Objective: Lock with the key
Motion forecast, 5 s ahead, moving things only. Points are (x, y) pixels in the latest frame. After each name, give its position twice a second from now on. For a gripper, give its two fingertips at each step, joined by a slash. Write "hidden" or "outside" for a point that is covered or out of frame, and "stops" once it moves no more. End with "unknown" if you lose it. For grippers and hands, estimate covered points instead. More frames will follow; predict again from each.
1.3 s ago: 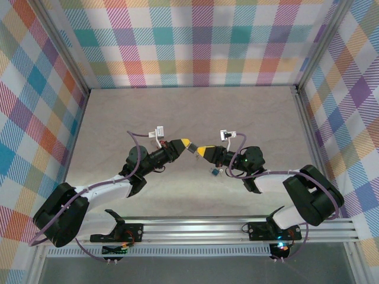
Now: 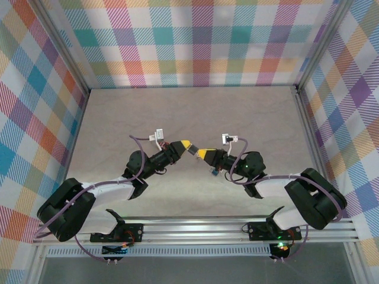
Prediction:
black padlock: (192, 149) (192, 149) (193, 149) (192, 145) (185, 130) (186, 131) (187, 134) stops
silver keys on ring: (198, 156) (199, 157) (199, 158) (199, 154) (195, 136) (196, 139) (196, 142) (196, 143) (197, 144) stops
robot's left gripper: (188, 142)/(188, 141) (190, 143)/(190, 143) (191, 142)/(191, 142) (191, 140)/(191, 140) (182, 124)/(182, 124) (182, 125)/(182, 125) (184, 128)/(184, 128) stops
robot's right gripper: (199, 152)/(199, 152) (201, 155)/(201, 155) (202, 156)/(202, 156) (203, 156)/(203, 156) (198, 165)/(198, 165) (201, 155)/(202, 152) (198, 146)/(199, 142) (195, 143)/(196, 141) (195, 142)/(196, 140) stops

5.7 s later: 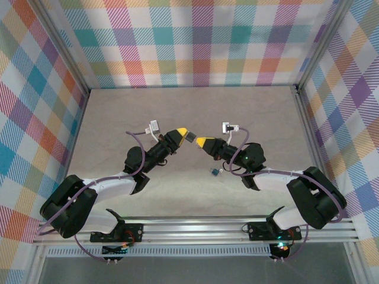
black padlock: (189, 136) (190, 138) (191, 141) (191, 141) (192, 141) (188, 129) (182, 116) (185, 121) (188, 128) (191, 134) (192, 136)
silver keys on ring: (198, 146) (200, 149) (200, 150) (200, 150) (200, 151) (196, 140) (193, 127) (196, 133) (198, 138) (200, 143) (200, 144)
robot's left gripper: (186, 130)/(186, 130) (186, 132)/(186, 132) (187, 134)/(187, 133) (188, 133)/(188, 133) (189, 132)/(189, 132) (189, 129)/(189, 129) (175, 108)/(175, 108) (181, 116)/(181, 116) (187, 125)/(187, 125) (189, 128)/(189, 128) (189, 129)/(189, 129)
robot's right gripper: (198, 139)/(198, 139) (200, 142)/(200, 142) (200, 146)/(200, 146) (200, 147)/(200, 147) (201, 148)/(201, 148) (202, 150)/(202, 150) (201, 163)/(201, 162) (203, 156)/(205, 152) (203, 145)/(206, 141) (198, 144)/(202, 141) (198, 143)/(199, 141)

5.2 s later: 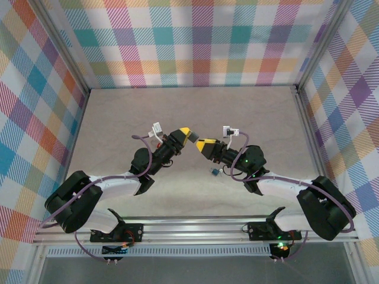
black padlock: (192, 136) (192, 136) (192, 137) (192, 138) (196, 138) (199, 138) (196, 131) (189, 118) (191, 123) (198, 136) (201, 142)
silver keys on ring: (200, 145) (200, 147) (200, 148) (200, 149) (202, 150) (204, 152) (203, 144) (199, 130) (200, 136) (203, 147) (205, 158)
robot's left gripper: (189, 130)/(189, 129) (189, 130)/(189, 130) (188, 130)/(188, 130) (188, 130)/(188, 130) (192, 129)/(192, 129) (196, 129)/(196, 129) (198, 128)/(198, 128) (185, 111)/(185, 111) (188, 116)/(188, 116) (197, 129)/(197, 129) (202, 134)/(202, 134)
robot's right gripper: (198, 142)/(199, 141) (198, 141)/(199, 140) (198, 141)/(198, 141) (199, 141)/(199, 141) (202, 145)/(202, 145) (206, 147)/(206, 147) (207, 149)/(207, 149) (203, 162)/(203, 162) (203, 159)/(208, 156) (213, 151)/(221, 147) (208, 156)/(212, 154)

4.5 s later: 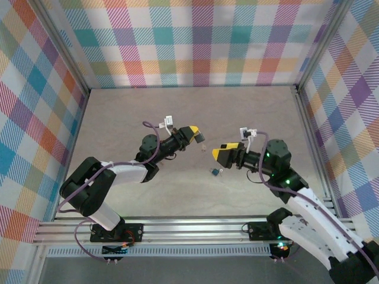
black padlock: (198, 136) (201, 142) (203, 144) (204, 143) (204, 143) (205, 143) (205, 135) (202, 126) (196, 146) (192, 154) (192, 154)
silver keys on ring: (203, 147) (205, 158) (208, 161) (207, 160) (207, 160) (206, 160) (205, 165) (209, 168) (213, 165) stops
robot's left gripper: (197, 129)/(197, 128) (201, 134)/(202, 134) (204, 135)/(204, 135) (205, 135)/(205, 134) (206, 135)/(206, 135) (206, 134)/(206, 134) (205, 131)/(205, 131) (202, 115)/(202, 115) (198, 142)/(198, 141) (194, 149)/(194, 149) (190, 148)/(194, 147)
robot's right gripper: (213, 151)/(221, 147) (208, 156)/(212, 154) (206, 155)/(208, 154) (204, 155)/(206, 155) (203, 155)/(205, 155) (203, 156)/(203, 156) (204, 159)/(204, 159) (206, 167)/(206, 167) (213, 161)/(213, 161) stops

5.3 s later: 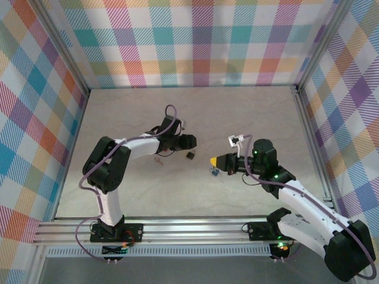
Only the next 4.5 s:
silver keys on ring: (213, 164) (207, 163) (202, 159) (198, 156) stops
robot's left gripper: (187, 145)/(196, 143) (180, 135)/(194, 134) (168, 141)/(184, 141) (166, 144)/(183, 144) (164, 146)/(182, 145) (161, 144)/(179, 143) (146, 139)/(167, 136) (127, 140)/(151, 138) (108, 143)/(130, 137) (113, 147)/(133, 143)
robot's right gripper: (212, 160)/(212, 160) (206, 158)/(206, 158) (199, 152)/(199, 152) (197, 151)/(198, 151) (198, 156)/(201, 158) (198, 150)/(213, 154) (217, 138)/(237, 135) (245, 140)/(267, 138) (261, 133)/(282, 135) (253, 136)/(273, 138)

